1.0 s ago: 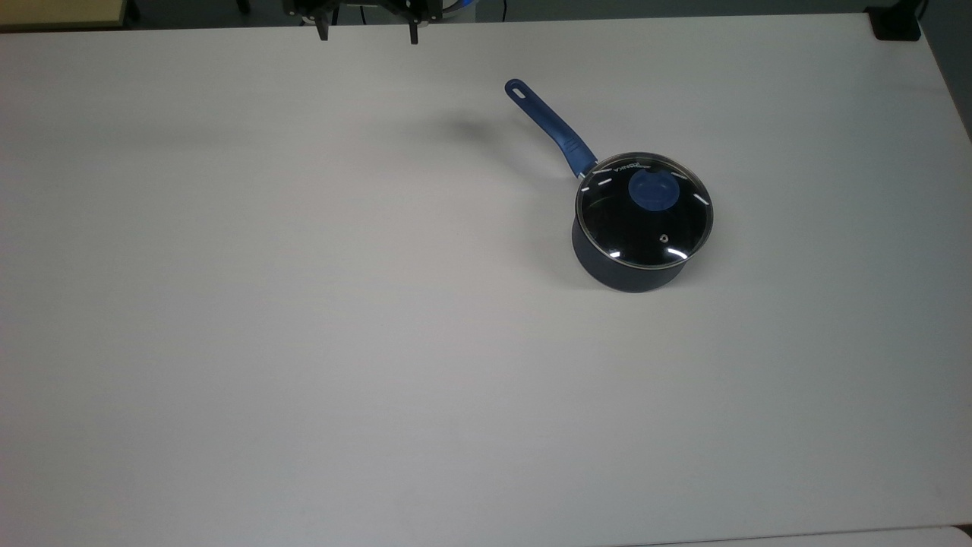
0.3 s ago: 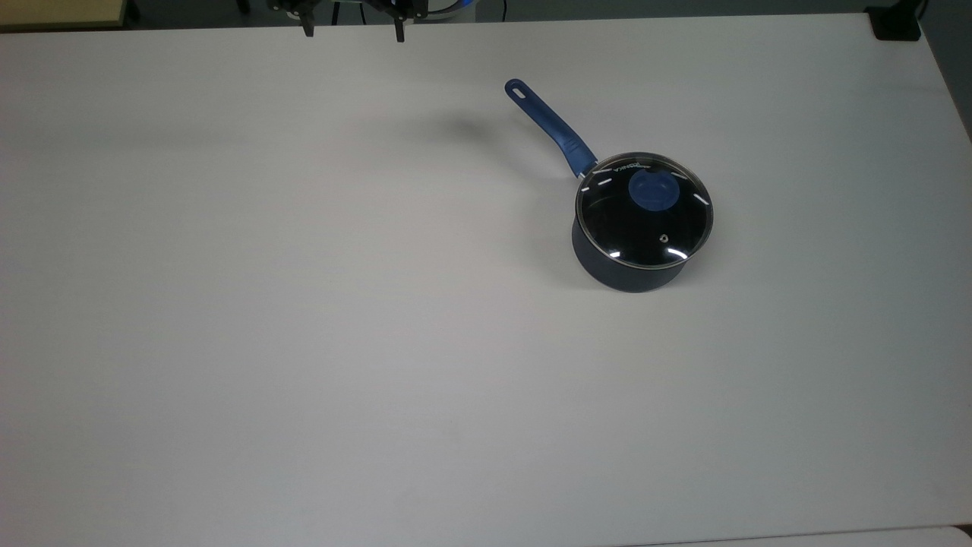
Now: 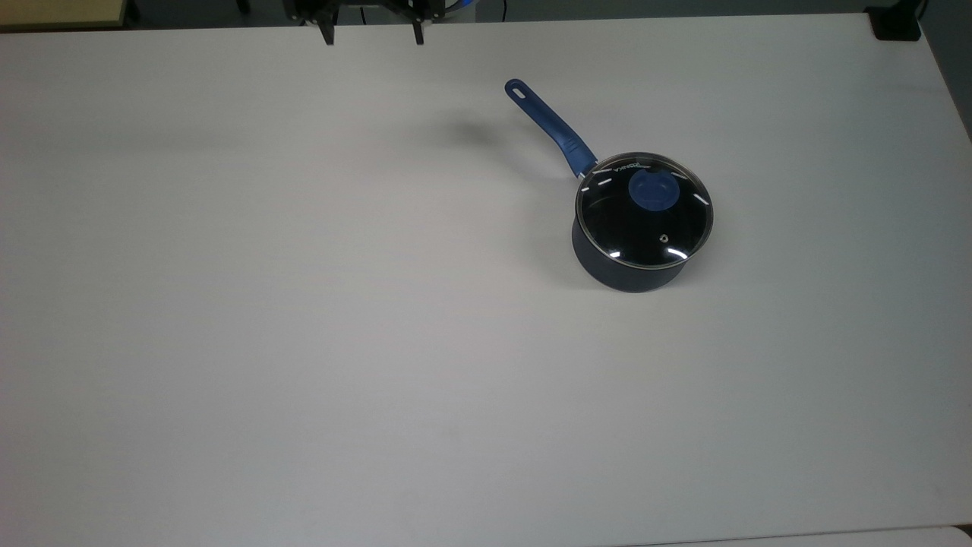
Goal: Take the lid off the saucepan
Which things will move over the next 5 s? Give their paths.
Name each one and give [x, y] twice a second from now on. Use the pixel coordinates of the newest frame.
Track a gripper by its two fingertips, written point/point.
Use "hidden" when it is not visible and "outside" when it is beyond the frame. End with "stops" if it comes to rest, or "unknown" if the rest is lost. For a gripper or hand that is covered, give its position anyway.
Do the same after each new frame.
glass lid with blue knob: [646, 208] [646, 208] [646, 208] [646, 208] [646, 208] [646, 208] [644, 208] [648, 204] [624, 187] [500, 207] [431, 195]
gripper: [337, 41]/[418, 41] [404, 112]/[483, 102] [546, 144]/[621, 132] [610, 178]/[682, 173] [617, 192]/[688, 189] [622, 194]/[687, 191] [627, 197]/[677, 195] [633, 191]/[681, 189] [612, 167]/[663, 167] [474, 194]/[526, 196] [400, 190]/[447, 188]

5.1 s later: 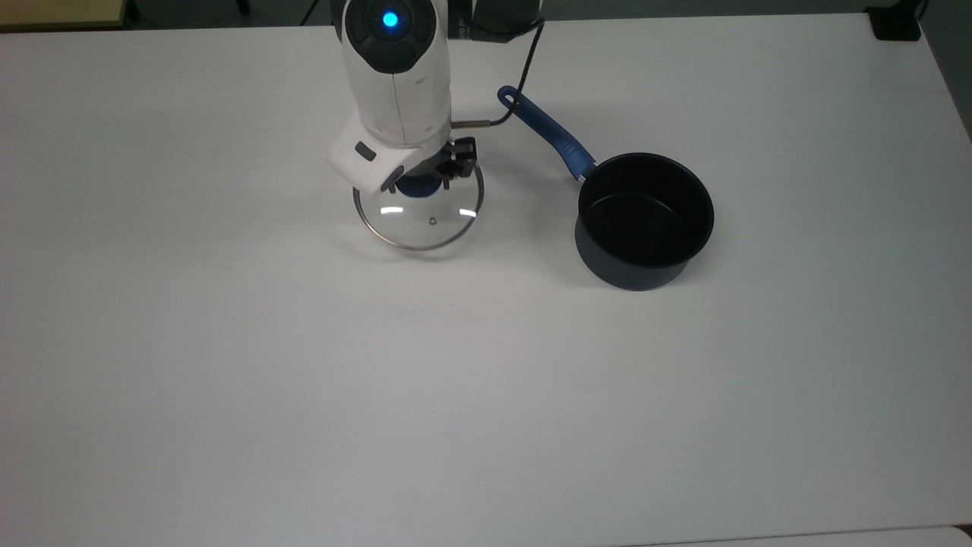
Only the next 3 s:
glass lid with blue knob: [419, 193] [399, 178] [392, 179] stops
gripper: [397, 183]/[445, 180] [378, 165]/[423, 159] [373, 166]/[417, 160] [370, 166]/[413, 159] [368, 167]/[415, 159] [347, 136]/[416, 130] [290, 64]/[370, 69]

